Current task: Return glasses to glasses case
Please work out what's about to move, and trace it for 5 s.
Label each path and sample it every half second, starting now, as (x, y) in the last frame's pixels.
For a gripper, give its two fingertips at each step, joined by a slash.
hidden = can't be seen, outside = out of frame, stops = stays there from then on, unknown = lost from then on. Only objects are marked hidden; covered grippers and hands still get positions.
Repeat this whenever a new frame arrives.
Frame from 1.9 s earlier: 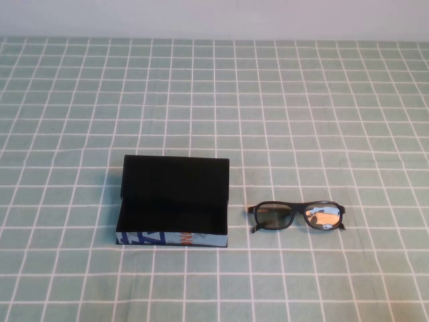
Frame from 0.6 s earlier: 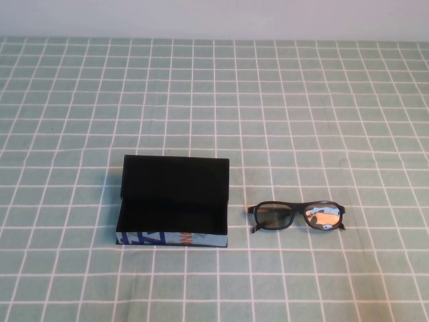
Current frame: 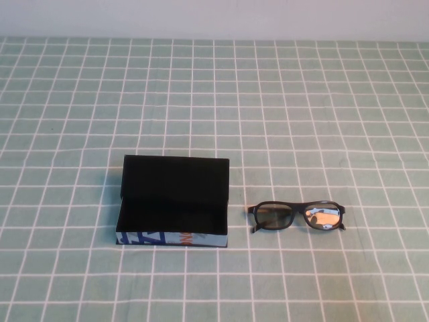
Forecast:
black glasses: (297, 216) (297, 216) (297, 216) (297, 216) (296, 214) (291, 203) (285, 192) (273, 186) (233, 198) (192, 211) (175, 218)
robot's right gripper: outside outside outside outside (341, 173)/(341, 173) (297, 213)/(300, 192) (294, 218)/(295, 207) (257, 176)/(258, 174) (170, 212)/(170, 209) (170, 209)/(170, 207) (171, 214)/(172, 203)

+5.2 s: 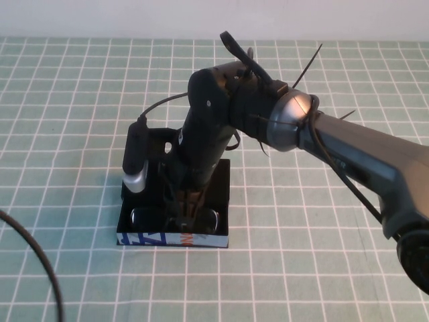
black glasses case: (174, 201) (174, 201) (174, 201) (174, 201) (174, 204) (173, 212) (172, 222) stops
robot's left gripper: outside (84, 259)/(84, 259) (129, 268)/(129, 268) (154, 251)/(154, 251) (154, 252)/(154, 252) (153, 251)/(153, 251) (159, 237)/(160, 237) (128, 162)/(128, 162) (82, 197)/(82, 197) outside outside
robot's right gripper: (173, 211)/(173, 199) (177, 150)/(177, 149) (201, 105)/(202, 105) (210, 149)/(210, 149) (189, 153)/(189, 153) (167, 174)/(167, 174) (169, 200)/(169, 200) (199, 152)/(199, 152) (260, 18)/(260, 17) outside outside

